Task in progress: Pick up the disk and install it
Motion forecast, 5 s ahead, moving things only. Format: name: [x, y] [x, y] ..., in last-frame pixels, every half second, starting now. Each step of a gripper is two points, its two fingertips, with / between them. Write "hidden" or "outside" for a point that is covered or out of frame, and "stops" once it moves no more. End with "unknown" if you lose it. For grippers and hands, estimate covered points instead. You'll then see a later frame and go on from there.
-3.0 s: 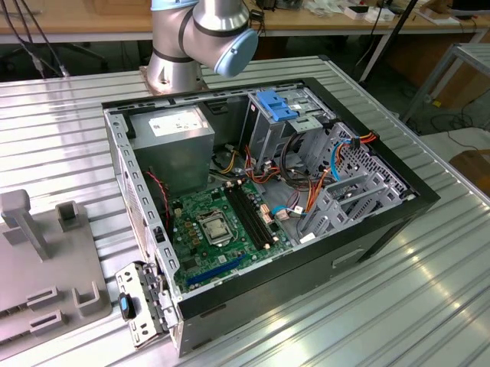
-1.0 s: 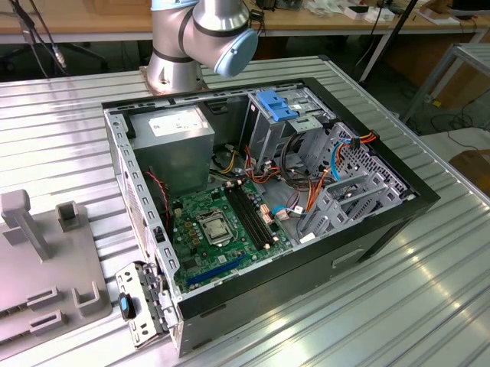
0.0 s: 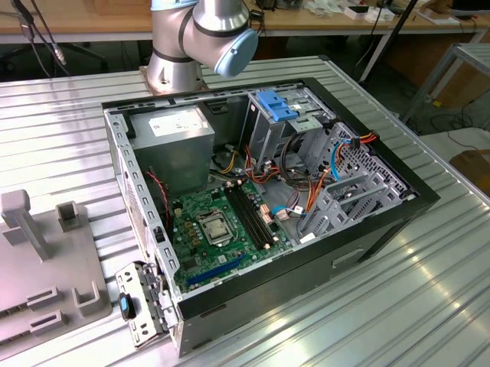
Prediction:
hard disk in blue caddy: hidden hidden hidden hidden hidden hidden [1, 79] [2, 71] [4, 63] [8, 55] [14, 51]

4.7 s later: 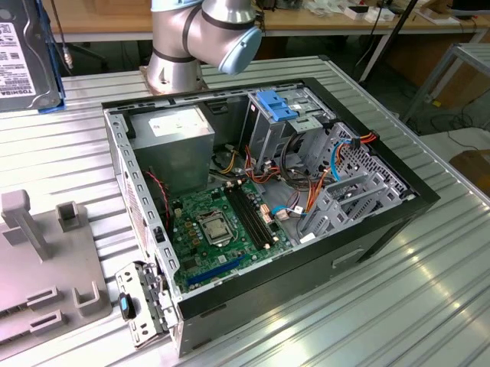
hard disk in blue caddy: [9, 52] [17, 50] [27, 49] [39, 50] [55, 53] [74, 53] [97, 52] [124, 49] [147, 47] [168, 46] [189, 45]
gripper: outside outside outside outside outside/[18, 5] outside/[43, 7] outside/[71, 6] outside/[105, 6] outside/[133, 7] outside/[161, 7] outside/[185, 7]

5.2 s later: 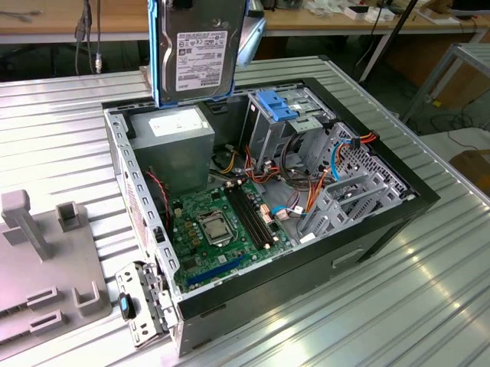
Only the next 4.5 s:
hard disk in blue caddy: [198, 44] [205, 51] [223, 59] [240, 60] [248, 67] [260, 74] [271, 77] stops
gripper: outside/[188, 9] [185, 6]/[195, 18] [203, 15]/[213, 27] [222, 17]/[233, 29] [234, 28]/[245, 41] [245, 35]/[257, 48] [257, 39]/[269, 51] stops

